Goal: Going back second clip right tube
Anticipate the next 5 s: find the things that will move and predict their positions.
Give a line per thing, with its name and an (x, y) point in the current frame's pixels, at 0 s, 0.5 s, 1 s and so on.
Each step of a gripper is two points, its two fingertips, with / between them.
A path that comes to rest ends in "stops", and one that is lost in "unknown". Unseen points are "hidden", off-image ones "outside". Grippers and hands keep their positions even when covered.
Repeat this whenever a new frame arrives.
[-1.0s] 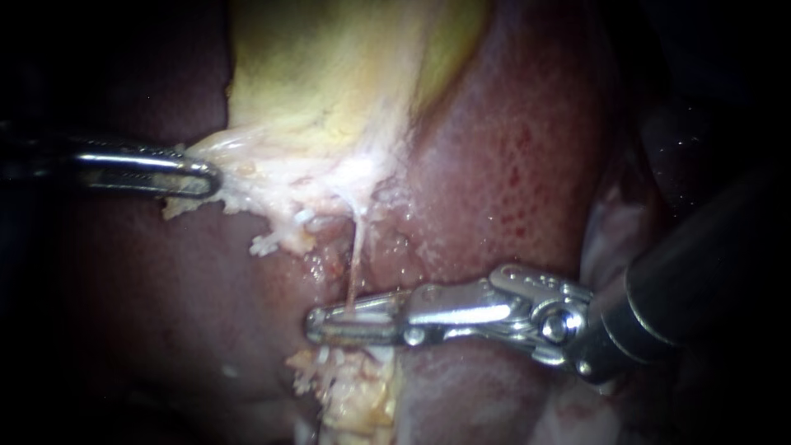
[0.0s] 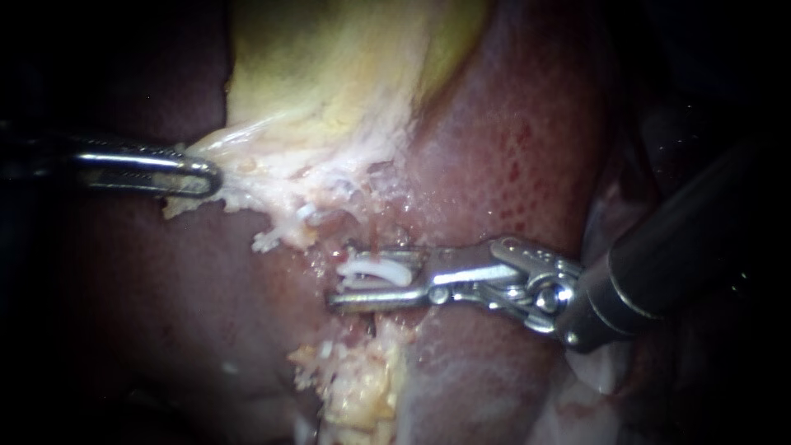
white surgical clip: (374, 268) (370, 266) (382, 261) (381, 270) (376, 283) (372, 295) (371, 282) stops
white surgical clip: (374, 288) (371, 285) (385, 283) (383, 292) (378, 304) (372, 315) (371, 302) (370, 292) (373, 294) stops
right gripper: (345, 253)/(330, 302) (362, 254)/(342, 299) (383, 248)/(359, 291) (372, 258)/(352, 304) (354, 272)/(340, 323) (336, 286)/(328, 342) (338, 274)/(324, 329) (342, 264)/(325, 317) (360, 262)/(343, 313) (390, 248)/(378, 306) (437, 217)/(434, 289)

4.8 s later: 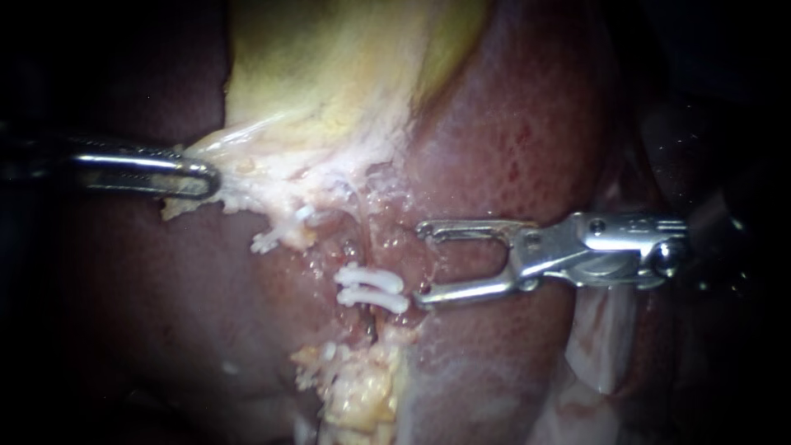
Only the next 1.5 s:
white surgical clip: (370, 277) (370, 279) (379, 278) (389, 276)
white surgical clip: (372, 298) (372, 299) (381, 298) (391, 297)
yellow-green gallbladder: (336, 101) (336, 101) (349, 100) (361, 99)
left gripper: (220, 178)/(216, 189) (218, 179)/(214, 190) (243, 185)/(239, 197) (268, 190)/(263, 203)
right gripper: (418, 230)/(414, 299) (466, 197)/(465, 274) (472, 201)/(471, 280) (477, 205)/(477, 286)

